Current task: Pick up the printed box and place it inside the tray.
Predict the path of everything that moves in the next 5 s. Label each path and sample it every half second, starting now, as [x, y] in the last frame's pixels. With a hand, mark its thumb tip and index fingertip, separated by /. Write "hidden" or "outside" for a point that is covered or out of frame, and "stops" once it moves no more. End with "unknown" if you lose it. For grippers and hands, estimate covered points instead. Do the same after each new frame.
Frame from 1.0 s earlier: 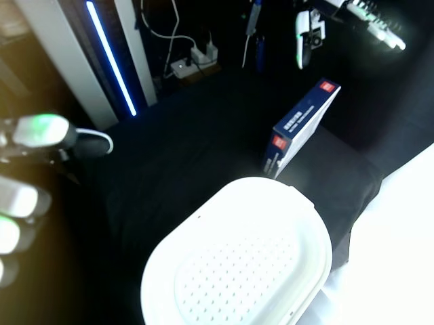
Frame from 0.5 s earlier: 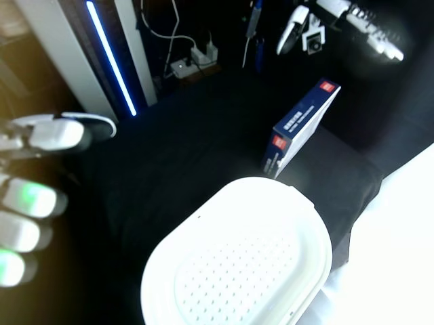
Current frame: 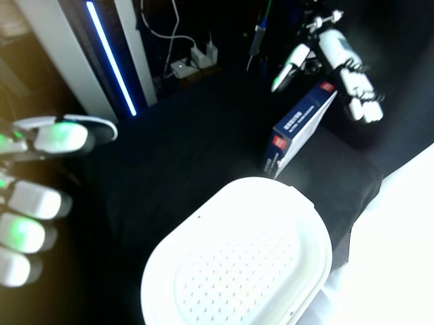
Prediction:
blue and white printed box: [299, 129] [298, 129] [295, 123] [325, 80] [314, 89] [275, 96] [248, 104] [236, 107] [229, 108] [226, 108] [223, 120]
left robot hand: [113, 133]/[92, 140] [117, 135]/[100, 139] [121, 136]/[107, 146] [121, 140]/[108, 175] [148, 160]/[160, 204] [169, 160]/[193, 216] [171, 139]/[204, 204] [173, 116]/[226, 159] [175, 91]/[252, 107] [195, 96]/[252, 106] [195, 109]/[242, 119]
right robot hand: [274, 90]/[374, 119] [293, 108]/[347, 133] [292, 100]/[315, 117] [308, 62]/[344, 74] [303, 61]/[336, 77] [284, 66]/[311, 85] [269, 71]/[288, 95] [262, 75]/[277, 102] [256, 79]/[268, 108] [255, 81]/[267, 112] [242, 31]/[357, 93]

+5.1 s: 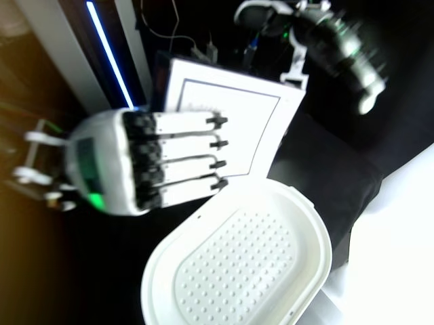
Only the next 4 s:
blue and white printed box: [222, 123] [215, 151] [221, 181] [217, 190] [219, 202] [235, 218] [249, 231] [244, 251] [239, 271]
left robot hand: [193, 112]/[239, 122] [192, 135]/[235, 148] [210, 154]/[248, 165] [207, 162]/[245, 172] [209, 170]/[250, 176] [227, 178]/[279, 176] [239, 181]/[304, 170] [213, 191]/[284, 173] [186, 200]/[264, 175]
right robot hand: [239, 19]/[380, 88] [257, 17]/[388, 73] [262, 28]/[384, 70] [266, 32]/[377, 77] [273, 32]/[376, 75] [281, 26]/[371, 70] [278, 29]/[365, 73] [277, 31]/[364, 74] [275, 34]/[362, 74]

